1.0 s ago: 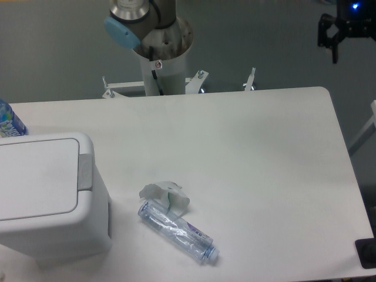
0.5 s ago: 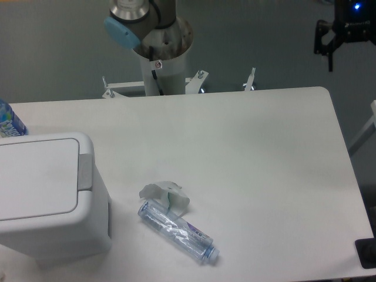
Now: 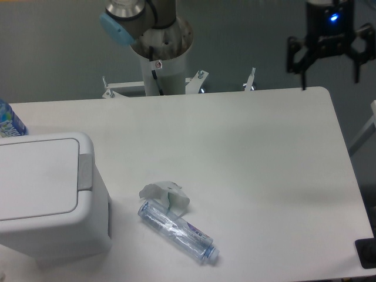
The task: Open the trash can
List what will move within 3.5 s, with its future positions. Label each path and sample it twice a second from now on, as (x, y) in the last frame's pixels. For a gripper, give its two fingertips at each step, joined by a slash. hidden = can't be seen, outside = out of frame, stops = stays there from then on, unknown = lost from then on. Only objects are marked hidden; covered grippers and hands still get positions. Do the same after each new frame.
gripper: (362, 77)/(312, 86) (286, 116)/(240, 123) (214, 155)/(168, 160) (161, 170)/(113, 172) (140, 175)/(93, 175) (138, 179)/(92, 179) stops

